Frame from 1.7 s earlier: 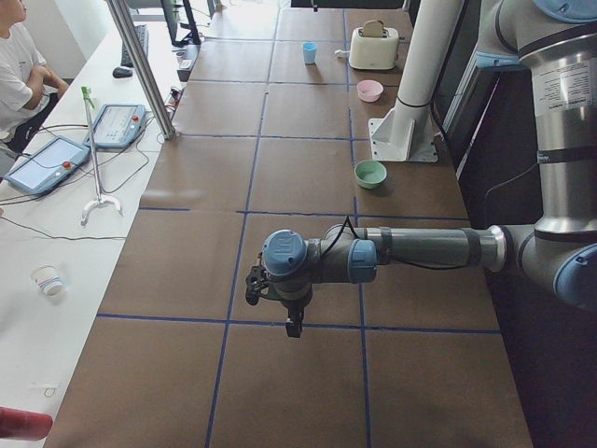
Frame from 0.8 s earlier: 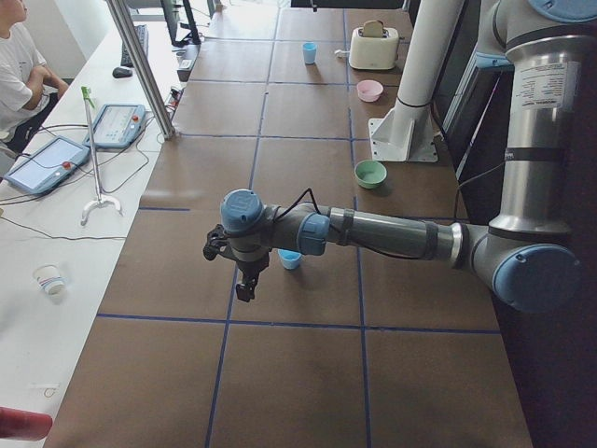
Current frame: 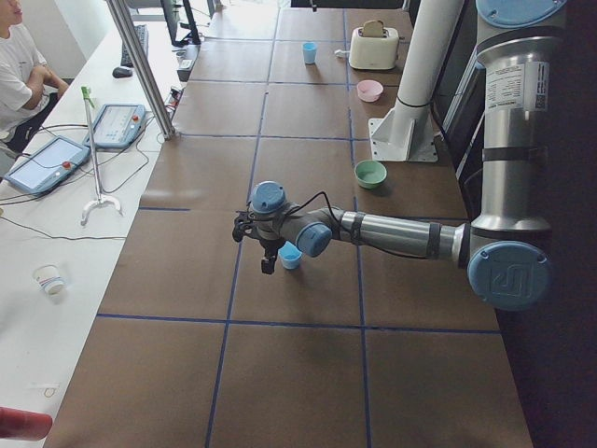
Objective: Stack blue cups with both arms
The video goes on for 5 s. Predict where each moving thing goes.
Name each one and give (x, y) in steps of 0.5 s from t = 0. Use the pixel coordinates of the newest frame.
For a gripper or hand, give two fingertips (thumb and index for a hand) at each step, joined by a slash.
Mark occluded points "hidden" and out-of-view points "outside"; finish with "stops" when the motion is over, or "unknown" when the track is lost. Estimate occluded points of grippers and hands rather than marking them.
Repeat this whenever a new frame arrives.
light blue cup: (290, 256) (290, 256) (290, 256) (288, 245) (283, 224) (285, 189) (289, 151) (291, 126) stops
left gripper: (267, 273)/(271, 268) (274, 274)/(277, 269) (280, 275)/(283, 271) (280, 263)/(283, 259) (273, 238)/(276, 235) (277, 200)/(280, 197) (285, 159)/(285, 156) (288, 134)/(288, 131) (285, 141)/(285, 137) (283, 147)/(281, 142) (283, 170)/(281, 164)

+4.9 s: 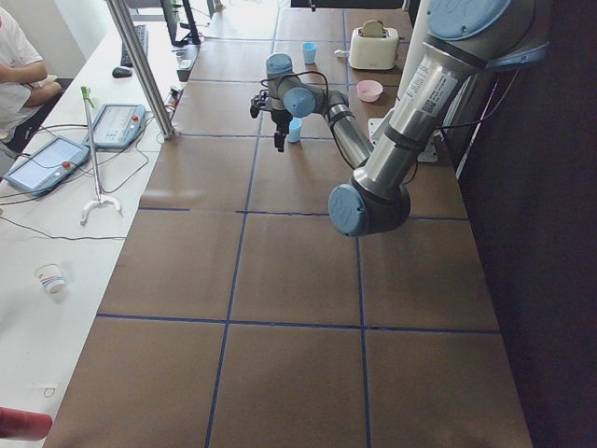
light blue cup: (310, 53) (310, 53) (310, 53) (310, 53) (310, 53) (310, 53) (310, 53) (309, 53) (305, 53) (301, 56) (296, 78)
left gripper: (281, 152)/(279, 147) (288, 212)/(287, 206) (295, 271)/(295, 266) (303, 331)/(304, 326) stops
right gripper: (313, 12)/(313, 9) (310, 12)/(310, 9) (306, 12)/(306, 9) (302, 11)/(302, 8) (302, 23)/(303, 20) (303, 35)/(304, 31) (307, 42)/(307, 39) (309, 48)/(310, 46) (305, 48)/(306, 45) (301, 51)/(302, 48) (296, 73)/(297, 70)
hand on the left: (34, 63)/(42, 67) (27, 67)/(35, 71) (21, 70)/(29, 74) (14, 73)/(22, 77) (36, 85)/(44, 89) (53, 94)/(61, 98) stops

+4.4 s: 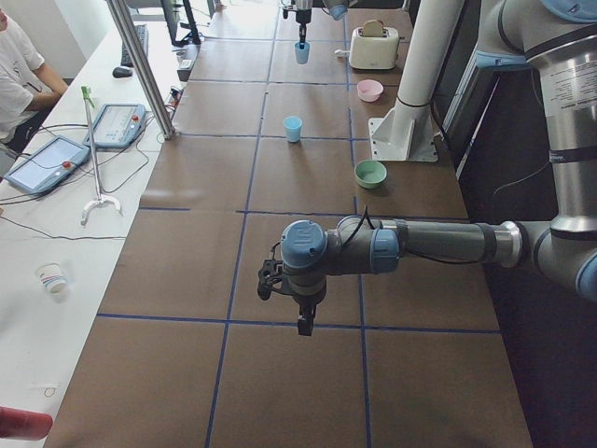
light blue cup: (302, 53) (296, 75) (290, 98) (291, 109) (293, 117) (293, 123) stops
right gripper: (301, 49)/(302, 46) (296, 70)/(298, 68) (291, 92)/(293, 89) (292, 103)/(294, 100) (294, 108)/(295, 105) (284, 88)/(284, 84) (282, 63)/(282, 59) (289, 32)/(289, 29) (302, 17)/(302, 14) (312, 11)/(312, 9) (312, 12)/(312, 9)
hand on the left: (54, 93)/(62, 97) (54, 93)/(62, 97) (54, 93)/(62, 97) (54, 93)/(62, 97) (54, 93)/(62, 97) (54, 93)/(62, 97) (54, 93)/(62, 97) (54, 93)/(62, 97) (54, 93)/(62, 97) (48, 83)/(55, 86) (34, 58)/(40, 59)

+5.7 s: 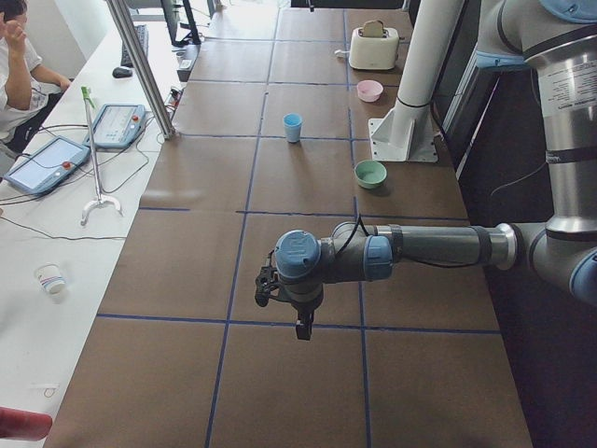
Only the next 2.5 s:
hand on the left: (14, 24)/(19, 21) (25, 25)/(30, 22) (37, 26)/(41, 22) (48, 39)/(53, 38) (60, 55)/(66, 58) (68, 66)/(76, 73)

